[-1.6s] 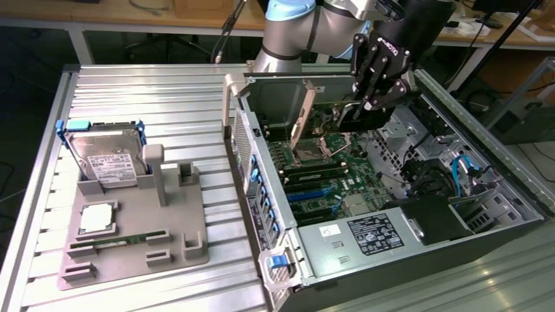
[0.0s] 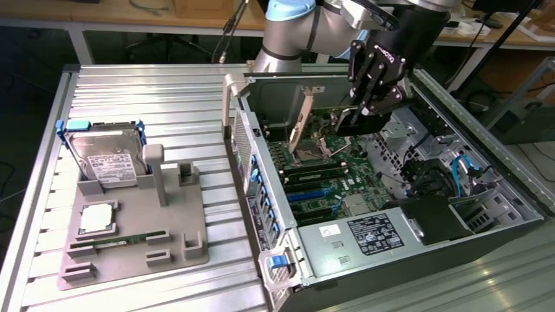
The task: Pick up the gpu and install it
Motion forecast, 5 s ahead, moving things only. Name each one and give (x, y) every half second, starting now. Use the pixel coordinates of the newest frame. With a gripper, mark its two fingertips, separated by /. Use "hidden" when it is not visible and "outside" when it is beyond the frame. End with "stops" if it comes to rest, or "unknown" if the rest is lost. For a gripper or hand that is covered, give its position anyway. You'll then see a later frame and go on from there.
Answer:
graphics card with metal bracket: (341, 120) (338, 126) (336, 132) (334, 138) (332, 144) (330, 148) (328, 154) (326, 159) (325, 163) (322, 167) (319, 171)
gripper: (351, 114)/(356, 121) (349, 118)/(354, 126) (347, 124)/(351, 132) (345, 131)/(349, 138) (343, 136)/(347, 143) (342, 141)/(346, 149) (340, 146)/(344, 154) (339, 148)/(343, 156) (337, 155)/(340, 163) (334, 160)/(338, 168) (328, 164)/(331, 171)

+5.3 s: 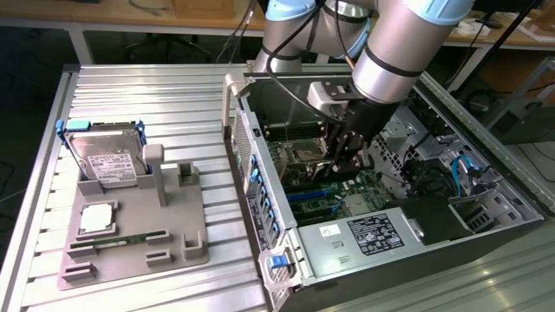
graphics card with metal bracket: (317, 172) (315, 175) (313, 178) (312, 180) (311, 181) (311, 183) stops
gripper: (324, 166)/(327, 174) (320, 170)/(323, 178) (319, 172)/(322, 180) (316, 174)/(319, 182) (313, 178)/(316, 185) (310, 179)/(313, 186) (309, 179)/(312, 187) (308, 181)/(311, 189) (307, 184)/(309, 192) (308, 172)/(315, 192) (310, 167)/(318, 187)

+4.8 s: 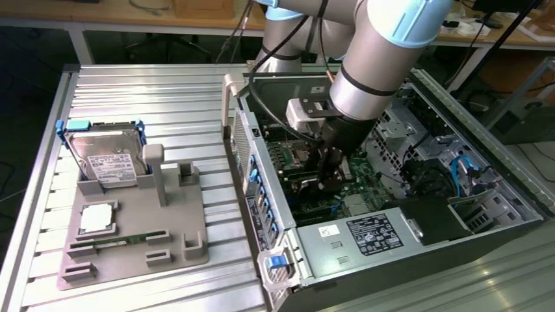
gripper: (309, 168)/(317, 188) (310, 167)/(317, 186) (311, 172)/(315, 182) (313, 176)/(314, 178) (313, 177)/(313, 177) (313, 177)/(313, 177) (313, 177)/(313, 177) (314, 175)/(314, 175) (308, 171)/(308, 171) (301, 170)/(301, 171) (294, 171)/(294, 171)

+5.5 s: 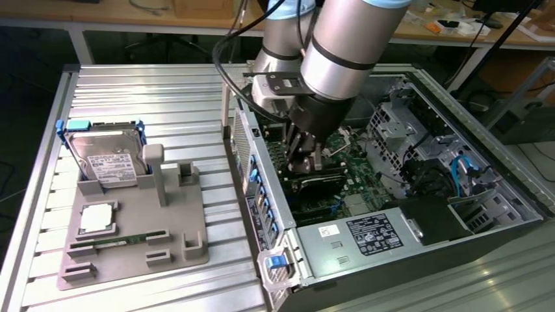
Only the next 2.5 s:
gripper: (286, 171)/(286, 172) (278, 172)/(279, 173) (275, 172)/(275, 172) (272, 172)/(272, 173) (272, 172)/(272, 172) (279, 165)/(279, 165)

